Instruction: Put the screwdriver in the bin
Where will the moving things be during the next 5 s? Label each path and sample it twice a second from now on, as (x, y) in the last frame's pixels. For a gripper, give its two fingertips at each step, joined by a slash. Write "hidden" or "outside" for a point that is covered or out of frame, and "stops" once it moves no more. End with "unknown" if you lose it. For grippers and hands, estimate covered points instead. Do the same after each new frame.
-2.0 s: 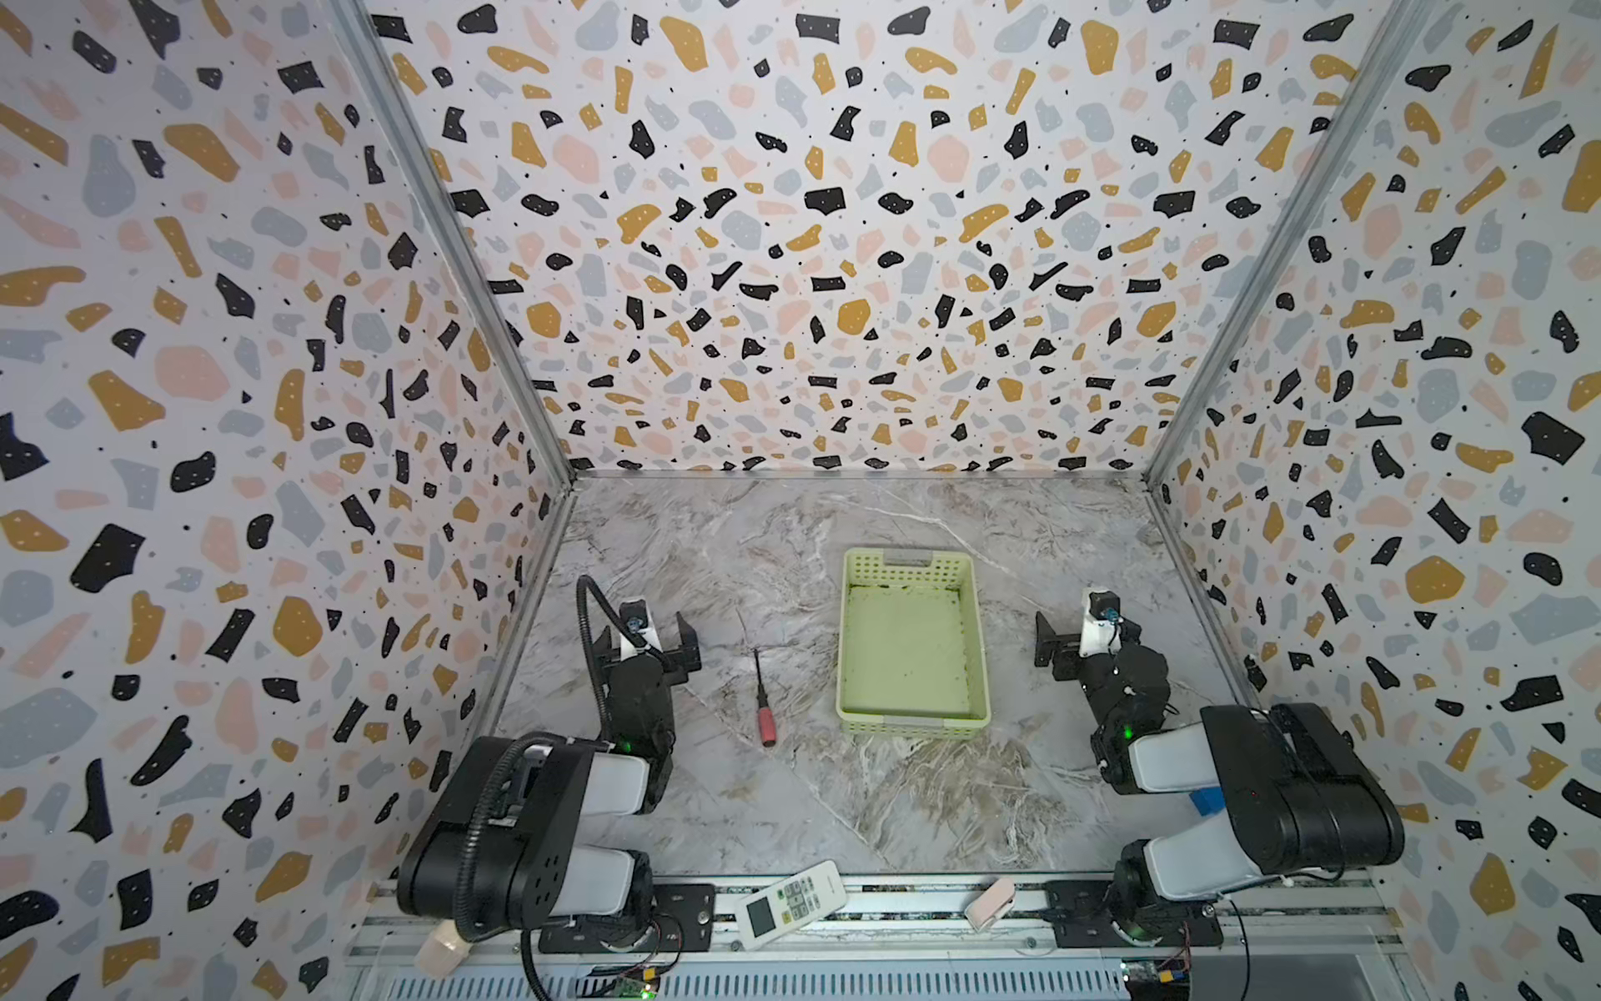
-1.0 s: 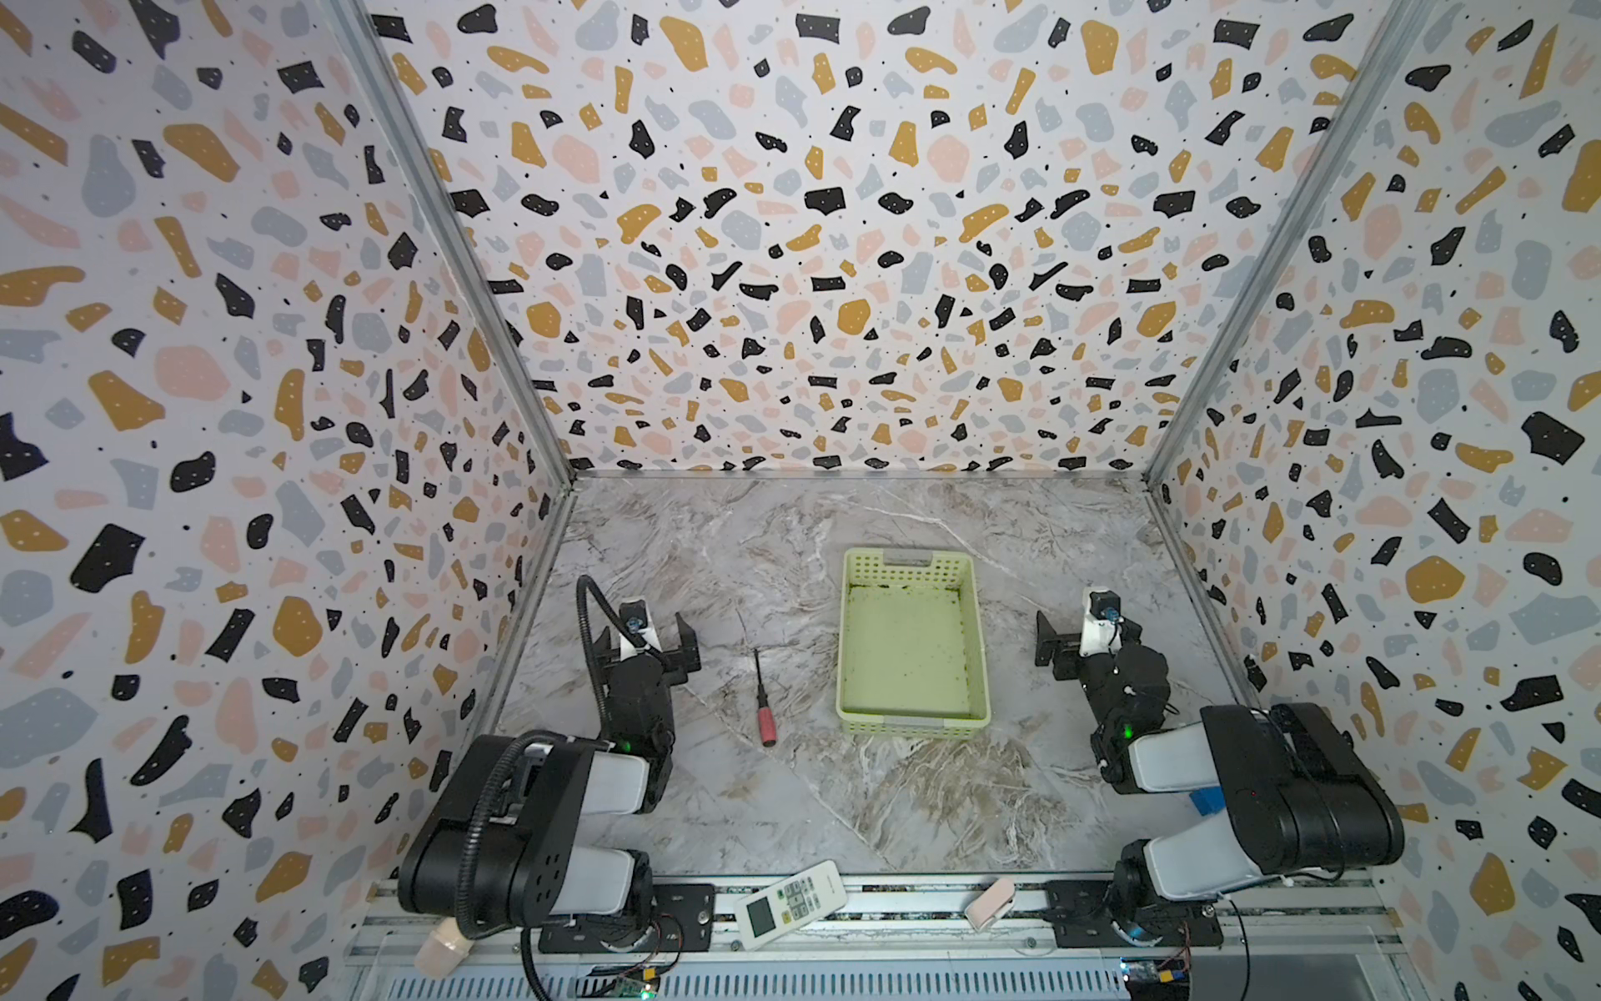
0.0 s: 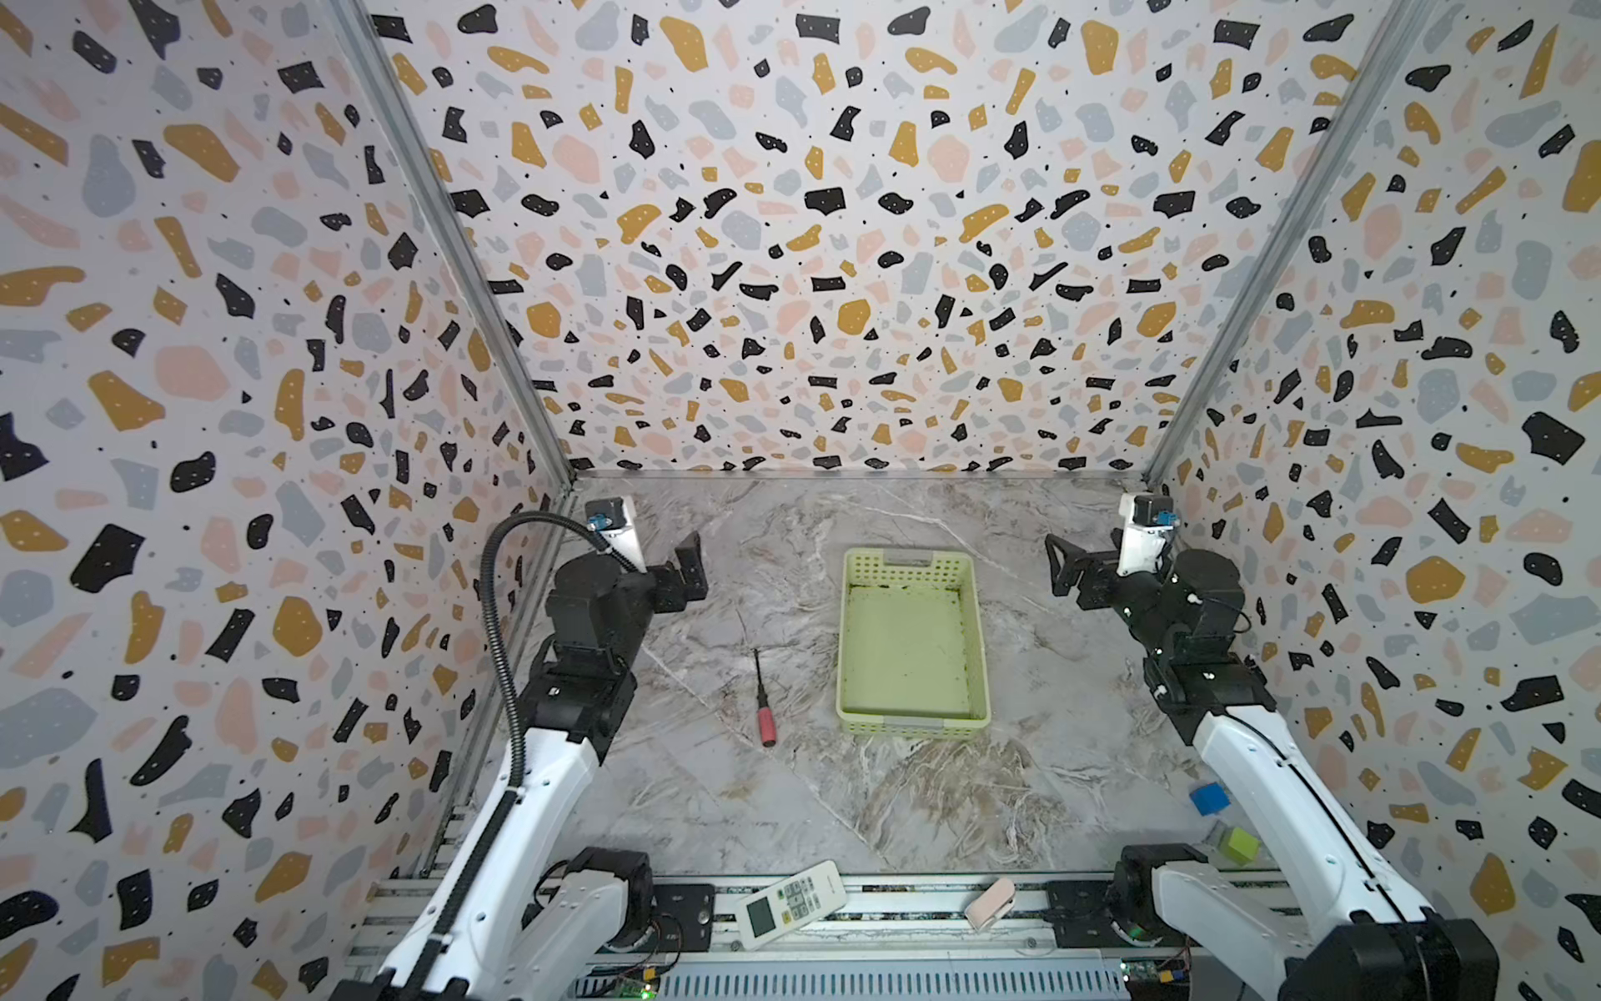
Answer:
left gripper: (635, 543)/(695, 533) (702, 601)/(744, 601) (719, 637)/(751, 637) (734, 654)/(762, 653) (753, 697)/(792, 695) (751, 715)/(791, 712) (751, 720)/(791, 718) stops
right gripper: (1048, 536)/(1123, 533) (1056, 586)/(1115, 588) (1054, 622)/(1109, 622) (1063, 608)/(1118, 611) stops

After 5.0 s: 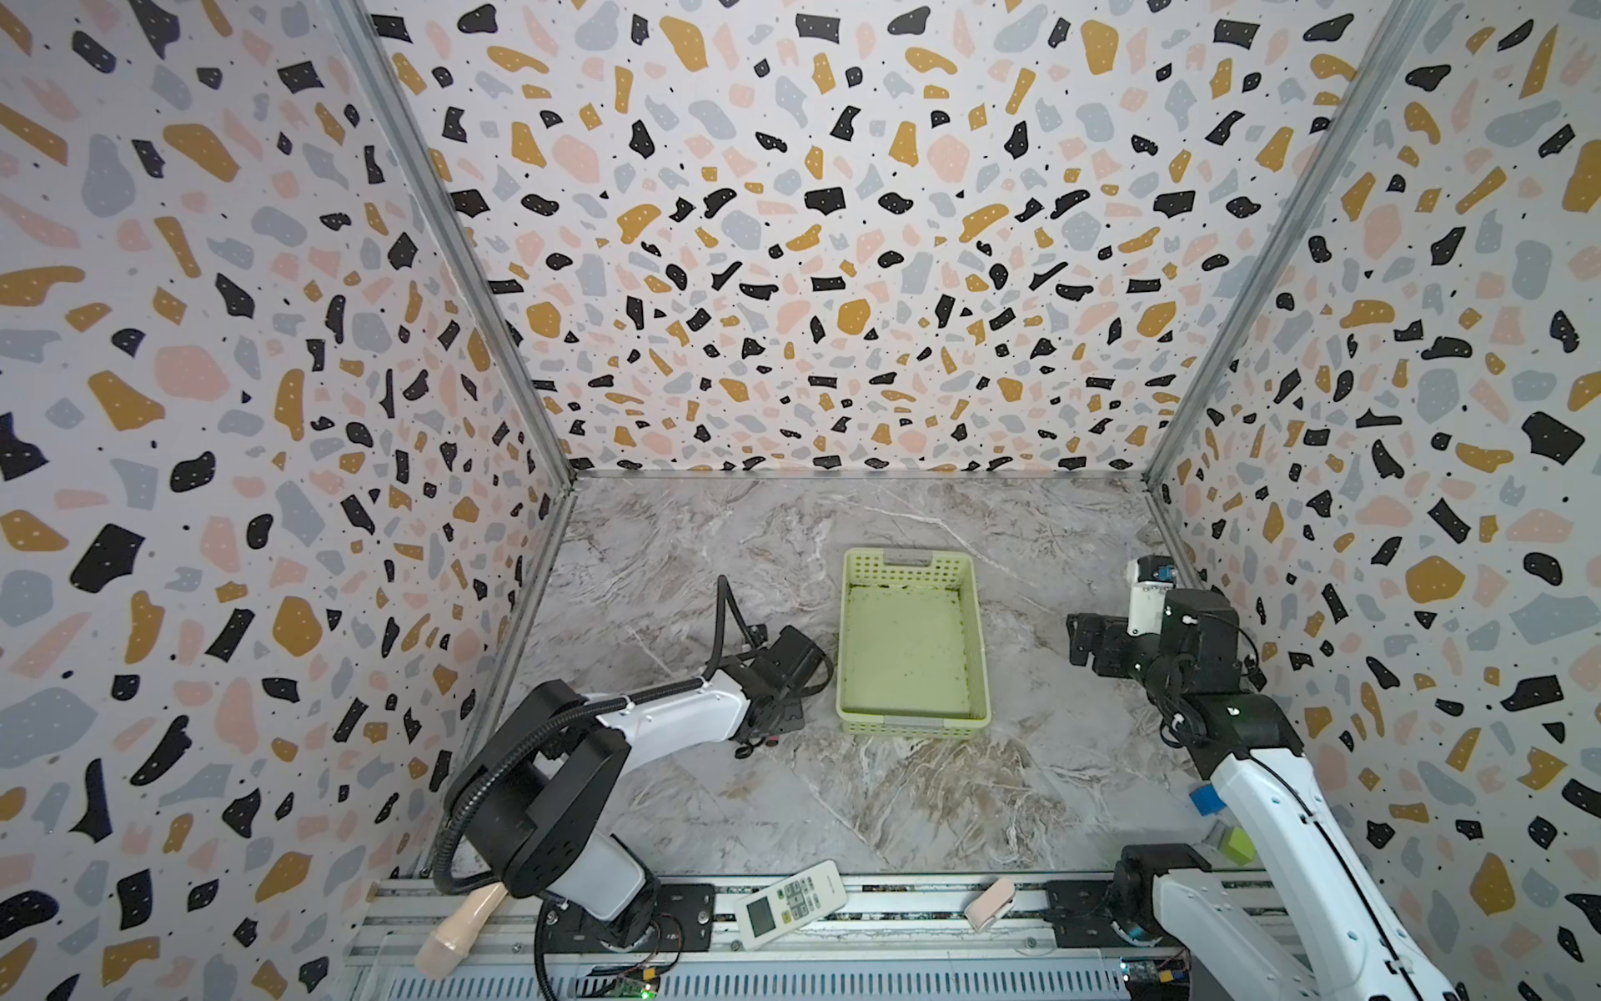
red-handled screwdriver: (763, 701) hidden hidden (901, 626) (908, 633) stops
left gripper: (758, 723)/(778, 721) (760, 701)/(780, 698) (842, 642)/(862, 640) (892, 647)/(912, 645) (900, 655)/(920, 653) (896, 639)/(934, 637) (863, 565)/(914, 564) (648, 567)/(733, 562) (629, 618)/(710, 613) (615, 623)/(690, 613) (612, 623)/(685, 614)
right gripper: (1071, 616)/(1123, 618) (1071, 616)/(1123, 618) (1071, 616)/(1123, 618) (1073, 616)/(1126, 618) (1073, 616)/(1126, 618) (1072, 611)/(1126, 614) (1068, 590)/(1126, 592) (1065, 572)/(1128, 574) (1057, 600)/(1124, 602) (1052, 605)/(1123, 607) (1047, 615)/(1117, 618)

